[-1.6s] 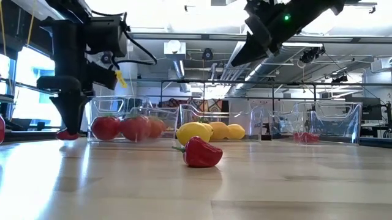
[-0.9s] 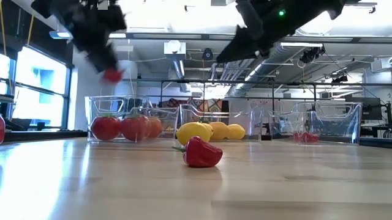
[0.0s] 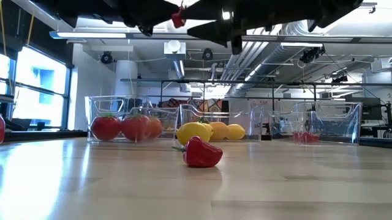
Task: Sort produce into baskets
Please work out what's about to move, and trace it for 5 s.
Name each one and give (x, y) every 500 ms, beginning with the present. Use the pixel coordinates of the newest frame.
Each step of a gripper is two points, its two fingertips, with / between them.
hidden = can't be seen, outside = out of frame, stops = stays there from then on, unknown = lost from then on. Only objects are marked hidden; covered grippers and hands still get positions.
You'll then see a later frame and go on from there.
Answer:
small red pepper: (178, 19) (181, 15) (183, 12) (201, 20) (254, 64) (283, 91) (286, 95) (289, 101) (293, 115) (296, 130) (296, 136)
robot's left gripper: (179, 11)/(178, 10) (185, 4)/(184, 2) (185, 6)/(184, 2) (179, 10)/(177, 5) (173, 44)/(173, 40) (167, 93)/(167, 93) (174, 112)/(174, 112) (167, 112)/(167, 112) (174, 87)/(174, 87) (163, 50)/(163, 50) (156, 33)/(156, 33)
robot's right gripper: (181, 16)/(187, 31) (180, 11)/(185, 23) (182, 14)/(182, 16) (191, 9)/(191, 10) (264, 75)/(265, 75) (284, 97)/(285, 97) (287, 99)/(288, 99) (285, 100)/(287, 100) (288, 121)/(291, 120) (292, 129)/(301, 127) (293, 108)/(305, 104)

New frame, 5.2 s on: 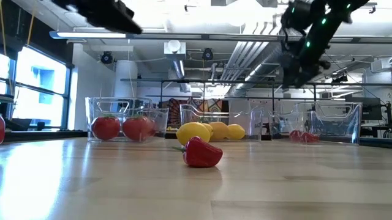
red tomato: (1, 130) (1, 130) (1, 130) (3, 127) (4, 129) (24, 99) (119, 67) (127, 94) (127, 109) (125, 116) (125, 116)
robot's left gripper: (141, 32)/(141, 32) (58, 64)/(50, 62) outside outside outside (41, 97)/outside (120, 67)/(114, 62) (125, 90)/(126, 89) (125, 108)/(127, 109) (123, 113)/(125, 114) (124, 112)/(126, 114)
robot's right gripper: (283, 91)/(295, 90) (272, 70)/(280, 73) stops

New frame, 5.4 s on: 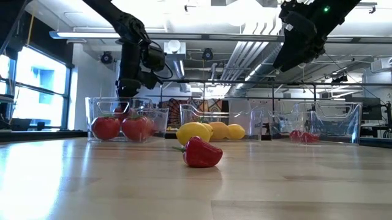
red tomato: (124, 117) (123, 128) stops
red pepper with green stem: (202, 153) (202, 153) (202, 153) (202, 153) (202, 153) (202, 153) (202, 153) (203, 148) (227, 99) (277, 70) (302, 100)
robot's left gripper: (123, 112)/(123, 114) (124, 106)/(124, 108) (148, 81)/(149, 81) (148, 56)/(143, 50) (149, 58)/(142, 53) (149, 58)/(142, 53) (149, 58)/(142, 53) (149, 59)/(142, 54) (149, 58)/(143, 53) (163, 61)/(155, 53) (164, 59)/(155, 51)
robot's right gripper: (274, 68)/(281, 71) (274, 68)/(281, 71) (263, 73)/(264, 73) (235, 75)/(235, 79) (216, 116)/(213, 118) (206, 132)/(200, 134) (205, 136)/(198, 136) (187, 169)/(182, 163) (197, 96)/(196, 97) (280, 70)/(283, 69) (292, 107)/(296, 106)

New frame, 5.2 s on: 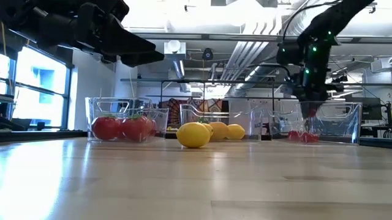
red pepper with green stem: (312, 112) (326, 124) (332, 138) stops
yellow lemon: (194, 135) (194, 135) (194, 135) (194, 135) (194, 135) (194, 135) (194, 135) (193, 135) (200, 95) (224, 91) (232, 103)
robot's left gripper: (164, 57)/(155, 49) (164, 56)/(156, 48) (164, 57)/(156, 49) (158, 70)/(150, 64) (149, 67)/(141, 61) (147, 70)/(139, 65) stops
robot's right gripper: (304, 118)/(308, 118) (319, 131)/(325, 130) (305, 113)/(320, 111) (249, 73)/(257, 78) (209, 104)/(214, 106) (196, 103)/(195, 99) (190, 124)/(182, 114) (194, 142)/(187, 134) (193, 105)/(191, 102) (219, 87)/(225, 87) (228, 103)/(234, 104)

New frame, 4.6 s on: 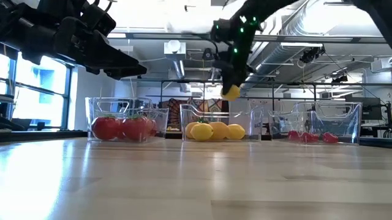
yellow lemon: (230, 92) (233, 105) (234, 113) (235, 116) (237, 120) (246, 133) stops
robot's right gripper: (224, 93)/(230, 93) (228, 105)/(233, 104) (233, 117)/(234, 115) (232, 117)/(233, 116) (236, 124)/(237, 122) (235, 122)/(237, 119) (218, 83)/(219, 83) (254, 67)/(254, 67) (372, 39)/(372, 39) outside outside

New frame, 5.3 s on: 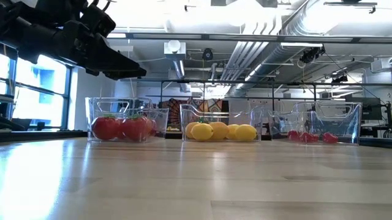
red tomato: hidden hidden (339, 106) (221, 82) (176, 78) (160, 89) (156, 97) (155, 109) (149, 121) (146, 127) (146, 127)
robot's left gripper: (146, 73)/(139, 68) (145, 75)/(139, 69) (143, 77)/(139, 74) (134, 62)/(134, 62) (133, 56)/(133, 56) (118, 55)/(118, 55) (116, 50)/(116, 50) stops
robot's right gripper: outside outside outside (202, 73)/(213, 81) (168, 74)/(179, 78) (158, 86)/(169, 87) (154, 91)/(166, 93) (150, 104)/(163, 106) (144, 111)/(158, 113) (144, 111)/(159, 114) (138, 108)/(158, 111)

